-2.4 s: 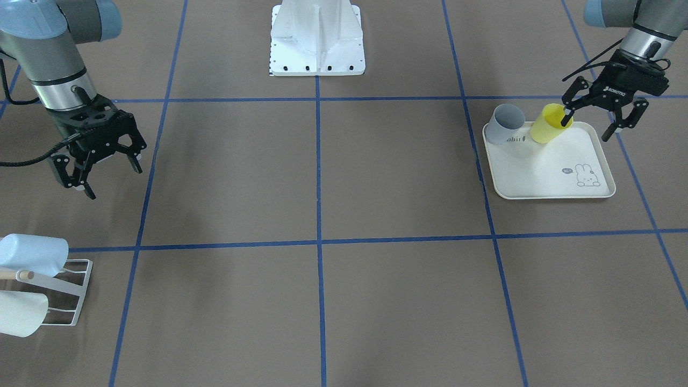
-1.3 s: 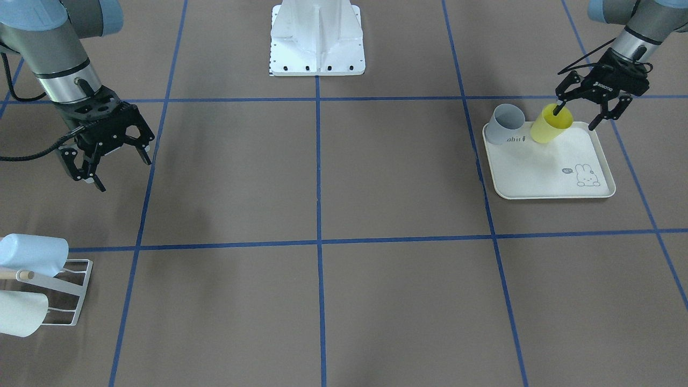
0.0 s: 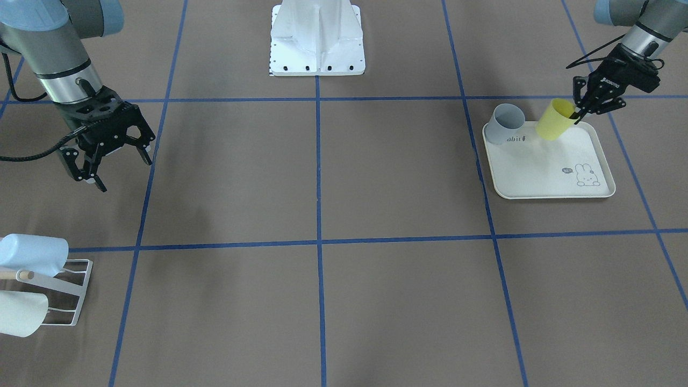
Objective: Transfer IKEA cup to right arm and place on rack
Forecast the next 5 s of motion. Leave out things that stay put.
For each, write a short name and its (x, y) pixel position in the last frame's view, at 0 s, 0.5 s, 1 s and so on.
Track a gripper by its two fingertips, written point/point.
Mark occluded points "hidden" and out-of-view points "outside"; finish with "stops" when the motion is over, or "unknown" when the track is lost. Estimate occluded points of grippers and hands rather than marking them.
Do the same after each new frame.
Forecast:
yellow cup: (556, 119) (534, 101) (513, 83) (441, 57) (383, 50) (346, 55) (329, 58) (323, 59) (317, 60) stops
robot's left gripper: (573, 123)/(572, 123) (593, 119)/(592, 119) (548, 92)/(547, 92) (456, 59)/(456, 58) (385, 61)/(384, 61) (355, 67)/(354, 66) (344, 66)/(343, 65) (339, 68)/(339, 67) (336, 69)/(335, 69) (334, 74)/(333, 73) (333, 74)/(332, 73)
robot's right gripper: (148, 165)/(107, 190) (166, 172)/(129, 199) (196, 164)/(164, 193) (251, 136)/(225, 168) (300, 105)/(280, 138) (313, 80)/(297, 115) (316, 71)/(302, 105) (317, 69)/(303, 103) (318, 64)/(304, 97) (319, 62)/(306, 94) (319, 62)/(308, 91)

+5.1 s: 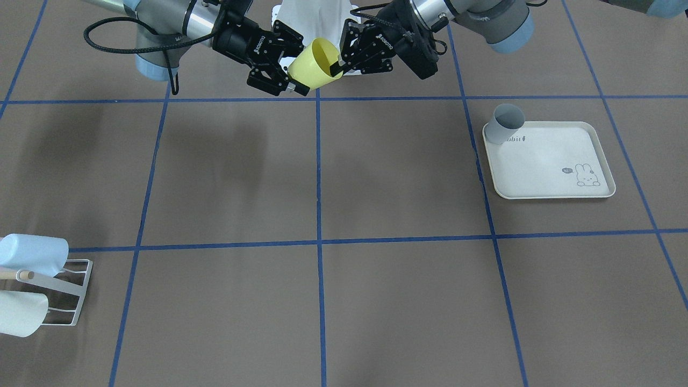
yellow cup: (315, 65) (303, 77) (263, 99) (159, 142) (55, 185) (1, 207) hidden hidden hidden hidden hidden
robot's left gripper: (333, 74)/(332, 73) (344, 77)/(328, 64) (391, 103)/(361, 78) (424, 120)/(393, 96) (425, 119)/(394, 95) stops
robot's right gripper: (319, 63)/(309, 90) (315, 68)/(305, 93) (282, 103)/(267, 127) (208, 155)/(183, 179) (68, 193)/(35, 215) outside outside outside outside outside outside

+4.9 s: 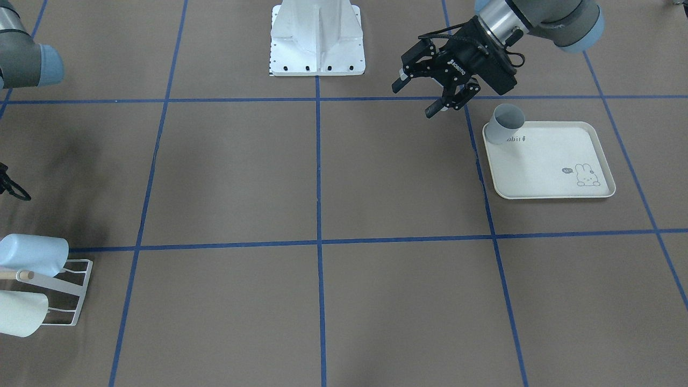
grey cup: (504, 124) (504, 124) (504, 124) (504, 124) (504, 124) (504, 124) (504, 124) (504, 124) (504, 124) (510, 121) (517, 118)
robot's left gripper: (425, 114)/(395, 91) (426, 114)/(395, 91) (425, 114)/(395, 91) (425, 114)/(395, 91) (445, 109)/(414, 86) (511, 122)/(477, 102) (561, 134)/(523, 120) (558, 138)/(523, 126) (535, 134)/(503, 122) (521, 132)/(513, 129) (529, 126)/(528, 126)
robot's right gripper: outside outside outside outside outside (2, 222)/outside (80, 196)/(35, 221) (119, 160)/(80, 189) (123, 152)/(85, 182) stops

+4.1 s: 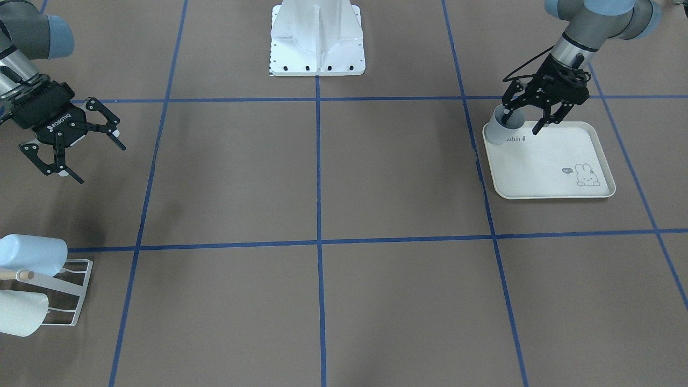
grey cup: (504, 124) (511, 121) (518, 118) (473, 98) (410, 72) (376, 66) (352, 67) (328, 68) (328, 79) stops
robot's left gripper: (534, 133)/(503, 122) (520, 131)/(516, 130) (534, 125)/(533, 124) (511, 114)/(510, 113) (433, 87)/(432, 86) (382, 75)/(381, 75) (355, 78)/(354, 77) (347, 79)/(347, 79) (348, 91)/(347, 91) stops
robot's right gripper: (124, 151)/(85, 181) (124, 152)/(85, 182) (128, 153)/(90, 183) (157, 144)/(124, 177) (206, 120)/(182, 155) (292, 93)/(272, 127) (327, 78)/(309, 113) (330, 75)/(311, 109) stops

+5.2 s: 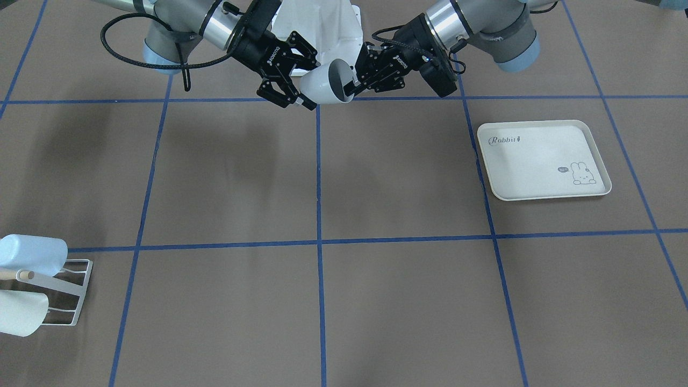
grey cup: (327, 83) (283, 111) (239, 139) (195, 167) (48, 204) hidden hidden hidden hidden hidden hidden
robot's left gripper: (347, 93)/(346, 93) (369, 103)/(348, 84) (441, 132)/(413, 109) (506, 151)/(474, 128) (514, 149)/(480, 126) (515, 147)/(482, 125) (515, 147)/(482, 124) stops
robot's right gripper: (329, 81)/(316, 105) (324, 85)/(311, 110) (299, 109)/(280, 132) (207, 152)/(178, 173) (42, 185)/(2, 210) outside outside outside outside outside outside

